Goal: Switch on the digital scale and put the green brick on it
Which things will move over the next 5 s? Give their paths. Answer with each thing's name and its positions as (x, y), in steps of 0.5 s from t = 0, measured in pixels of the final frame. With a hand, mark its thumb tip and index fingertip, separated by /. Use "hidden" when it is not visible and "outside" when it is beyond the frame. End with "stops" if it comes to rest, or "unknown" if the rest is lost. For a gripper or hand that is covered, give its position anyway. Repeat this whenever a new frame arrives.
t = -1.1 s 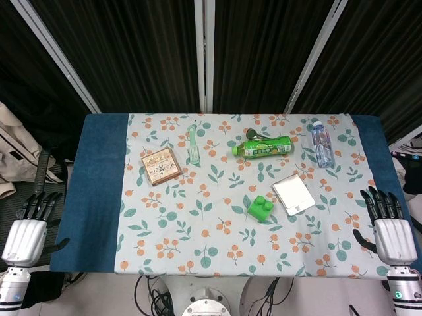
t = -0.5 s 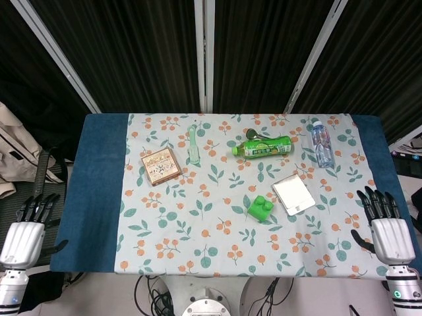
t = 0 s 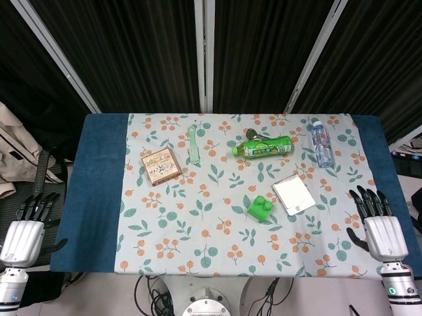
right hand: (348, 229)/(351, 191) (337, 230)/(330, 196) (324, 235)/(312, 203) (314, 234)/(301, 206) (308, 238)/(295, 211) (306, 239)/(292, 212) (306, 238)/(292, 212) (306, 239)/(291, 212) (306, 239)/(291, 212) (303, 225)/(291, 195) (289, 217)/(272, 182)

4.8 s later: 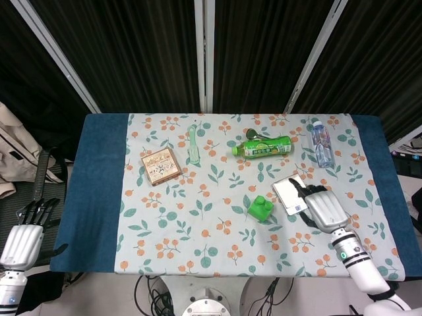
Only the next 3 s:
green toy brick: (260, 208) (260, 207) (257, 203) (266, 196) (290, 189) (294, 189) (294, 185)
right hand: (301, 213)/(290, 179) (278, 220)/(256, 185) (269, 214)/(251, 186) (273, 206)/(261, 182) (296, 199)/(288, 173) (301, 202)/(292, 172) (304, 199)/(293, 163)

